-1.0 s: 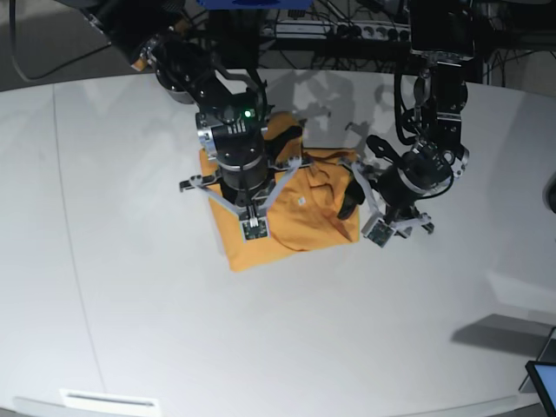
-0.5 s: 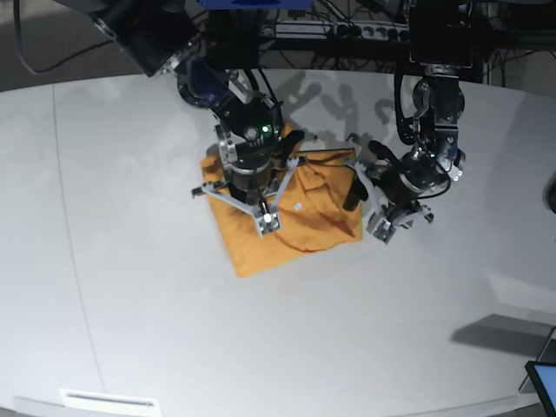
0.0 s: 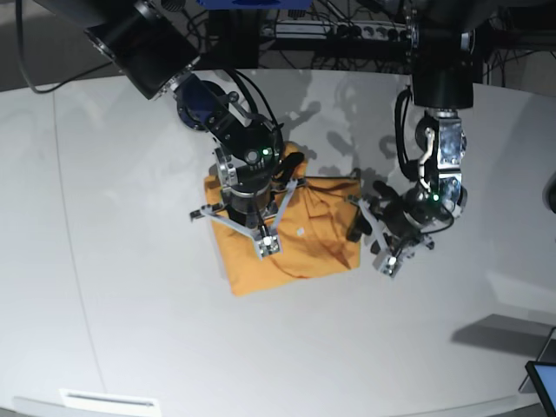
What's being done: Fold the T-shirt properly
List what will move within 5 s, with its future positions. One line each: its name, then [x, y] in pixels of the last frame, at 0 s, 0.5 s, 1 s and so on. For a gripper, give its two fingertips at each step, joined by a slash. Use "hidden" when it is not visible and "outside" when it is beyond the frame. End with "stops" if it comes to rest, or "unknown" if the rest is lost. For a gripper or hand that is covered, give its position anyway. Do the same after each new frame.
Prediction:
orange T-shirt: [279, 225] [263, 255] [264, 259] [265, 264] stops
robot's left gripper: [370, 244]/[350, 233] [348, 267]/[328, 257] [355, 279]/[335, 268] [389, 310]/[366, 299] [461, 267]/[435, 257] [501, 159]/[476, 150] [493, 113]/[480, 107] [474, 54]/[474, 53] outside outside [324, 10]/[324, 10]
robot's right gripper: [248, 228]/[247, 229] [236, 256]/[236, 256] [234, 267]/[234, 267] [230, 297]/[216, 301] [155, 262]/[140, 263] [91, 160]/[82, 160] [31, 110]/[25, 109] [4, 61]/[4, 61] outside outside [203, 15]/[203, 15]

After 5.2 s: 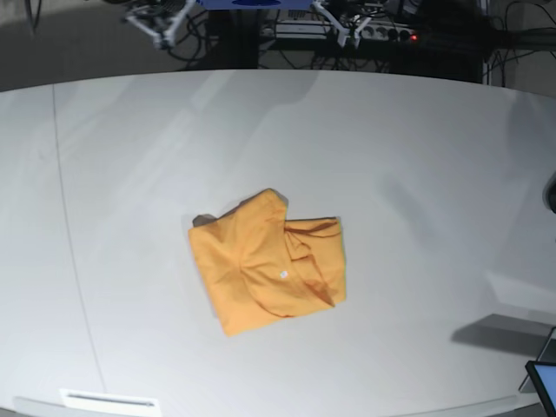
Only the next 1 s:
robot's left gripper: [324, 15]/[324, 15] [320, 12]/[320, 12] [315, 7]/[315, 7]
robot's right gripper: [167, 21]/[167, 21] [154, 15]/[154, 15] [159, 16]/[159, 16]

